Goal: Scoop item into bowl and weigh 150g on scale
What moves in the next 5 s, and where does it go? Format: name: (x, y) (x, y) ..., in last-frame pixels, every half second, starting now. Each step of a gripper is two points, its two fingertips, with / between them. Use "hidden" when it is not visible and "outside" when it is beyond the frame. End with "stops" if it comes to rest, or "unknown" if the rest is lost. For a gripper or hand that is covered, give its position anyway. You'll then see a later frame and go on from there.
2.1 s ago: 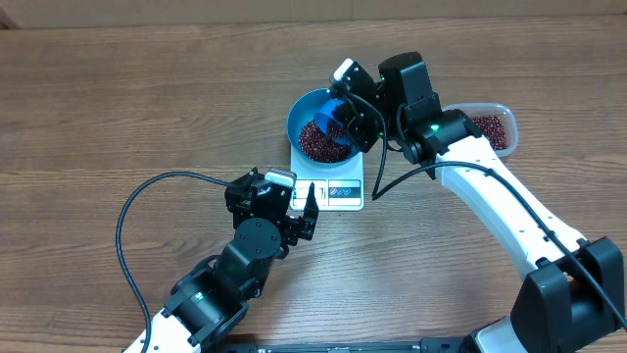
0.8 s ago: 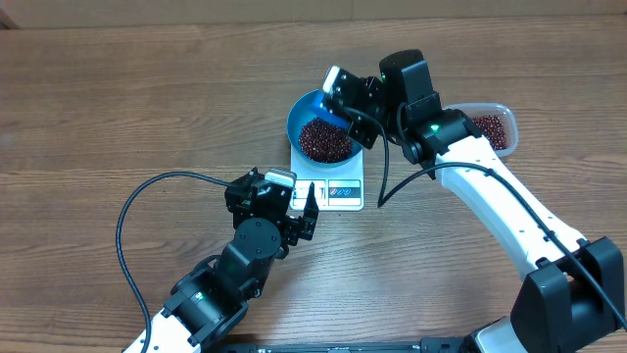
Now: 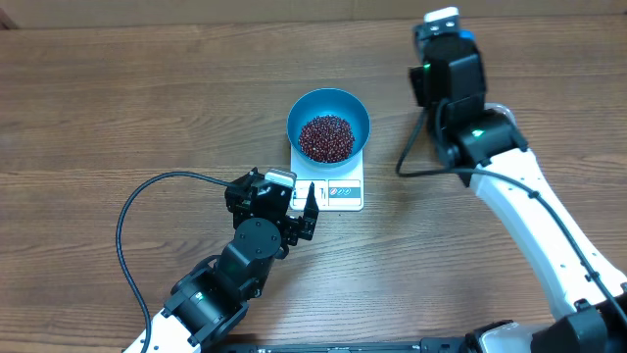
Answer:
blue scoop: (460, 45) hidden hidden hidden hidden hidden (474, 133) (477, 130) stops
robot's right gripper: (450, 53)/(450, 52) (489, 93)/(489, 93) (475, 109)/(475, 109) (463, 114)/(463, 114) (448, 113)/(448, 113) (445, 110)/(445, 110) (470, 112)/(470, 112) (481, 117)/(481, 117) (485, 119)/(485, 119) (490, 120)/(490, 120) (496, 119)/(496, 119)

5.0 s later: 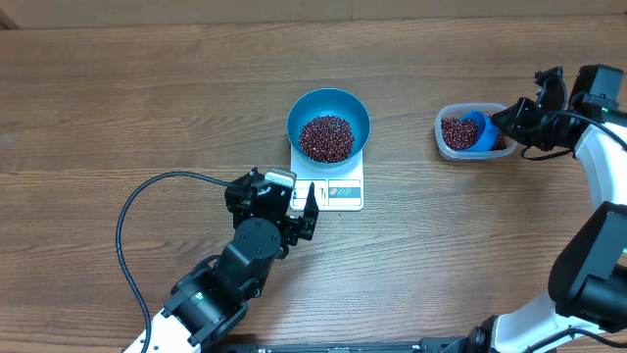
blue scoop: (481, 130) (483, 129) (481, 126) (479, 117) (471, 106) (422, 96) (389, 93) (372, 95) (355, 97) (348, 100) (349, 102)
robot's right gripper: (496, 119)/(496, 119) (504, 118)/(504, 118) (505, 115)/(505, 115) (507, 108)/(507, 108) (500, 101)/(500, 101) (464, 75)/(464, 75) (392, 85)/(392, 85) (353, 98)/(353, 98) (358, 96)/(358, 96) (353, 105)/(353, 105) (355, 103)/(355, 103)

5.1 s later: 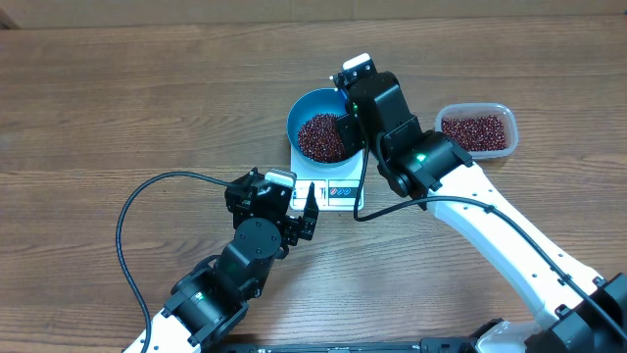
blue scoop: (350, 103) hidden hidden hidden hidden hidden hidden (454, 143) (459, 139) (464, 132) (465, 130)
robot's right gripper: (353, 103)/(353, 103) (348, 105)/(348, 105) (346, 106)/(346, 106) (346, 106)/(346, 106) (346, 103)/(346, 103) (423, 79)/(423, 79) (465, 95)/(465, 95) (454, 110)/(454, 110) (459, 113)/(459, 113) (468, 113)/(468, 113) (469, 112)/(469, 112)

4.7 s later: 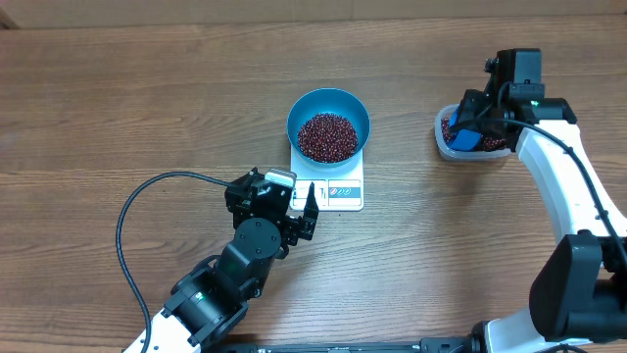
blue scoop: (465, 130) (465, 129) (469, 127) (476, 124) (478, 122) (476, 122) (475, 119) (474, 108) (455, 90) (399, 87) (353, 96)
robot's left gripper: (258, 171)/(311, 186) (258, 170)/(311, 186) (255, 180)/(307, 195) (250, 191)/(300, 208) (250, 191)/(300, 208) (250, 191)/(300, 207) (256, 178)/(308, 193) stops
robot's right gripper: (470, 112)/(470, 112) (469, 112)/(469, 112) (478, 110)/(478, 110) (497, 106)/(497, 106) (495, 107)/(495, 107) (493, 107)/(493, 107) (493, 107)/(493, 107) (493, 95)/(493, 95) (481, 78)/(481, 78) (416, 76)/(416, 76) (363, 90)/(363, 90)

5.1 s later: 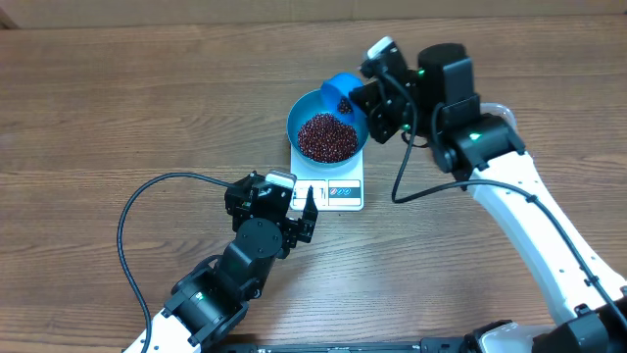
blue scoop: (345, 98) (342, 101) (342, 104) (343, 106) (345, 108) (347, 109) (398, 82) hidden hidden hidden hidden
robot's right gripper: (354, 94)/(354, 94) (347, 100)/(347, 100) (345, 101)/(345, 101) (346, 105)/(346, 105) (347, 105)/(347, 105) (347, 105)/(347, 105) (369, 88)/(369, 88) (467, 98)/(467, 98) (467, 114)/(467, 114) (463, 112)/(463, 112) (481, 103)/(481, 103)

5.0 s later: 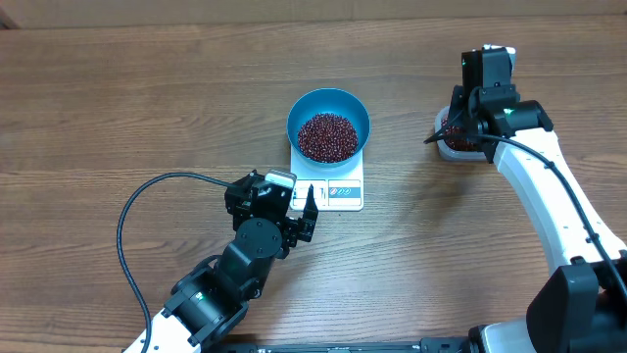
blue scoop: hidden (466, 131) (466, 118) (477, 113) (493, 125) (476, 129) (469, 130) (467, 130) stops
robot's right gripper: (481, 103)/(481, 103) (473, 107)/(473, 107) (480, 99)/(480, 99) (493, 98)/(493, 98) (499, 106)/(499, 106) (482, 112)/(482, 112) (466, 112)/(466, 112) (468, 118)/(468, 118) (465, 120)/(465, 120) (489, 124)/(489, 124) (487, 125)/(487, 125)

